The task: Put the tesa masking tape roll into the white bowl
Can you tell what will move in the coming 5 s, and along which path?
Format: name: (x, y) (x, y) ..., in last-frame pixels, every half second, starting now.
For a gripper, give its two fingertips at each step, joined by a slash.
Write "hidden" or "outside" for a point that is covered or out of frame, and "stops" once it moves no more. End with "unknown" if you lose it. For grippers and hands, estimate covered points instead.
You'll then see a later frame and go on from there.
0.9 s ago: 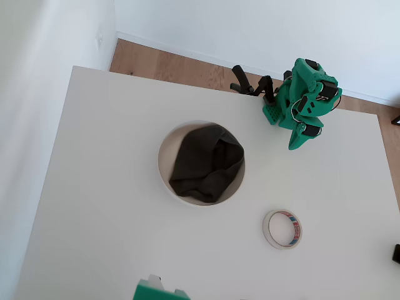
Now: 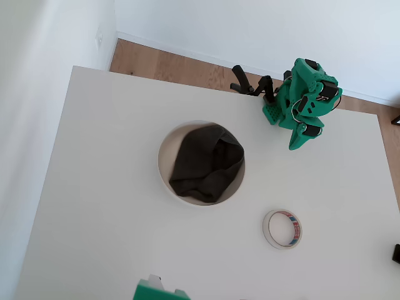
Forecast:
masking tape roll: (282, 229) (282, 229) (282, 229) (282, 229) (282, 229) (282, 229) (283, 228) (288, 221) (313, 206) (324, 189) (270, 185)
gripper: (289, 150)/(289, 150) (301, 166)/(301, 166) (294, 197)/(295, 209) (275, 199)/(274, 215) (275, 201)/(274, 216) (278, 202)/(278, 216) (281, 201)/(281, 214) (287, 199)/(287, 202) (299, 198)/(299, 200) (315, 157)/(316, 158) (222, 146)/(221, 147)

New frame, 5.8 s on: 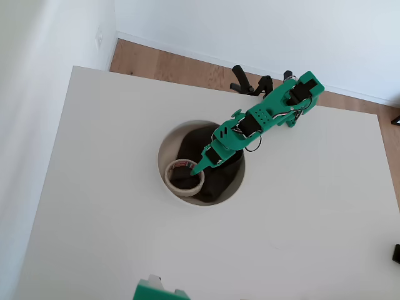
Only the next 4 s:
gripper: (200, 169)/(190, 175) (200, 170)/(200, 170) (228, 170)/(228, 170) (329, 151)/(329, 151) (306, 146)/(306, 146) (298, 151)/(298, 151) (290, 153)/(290, 153) stops

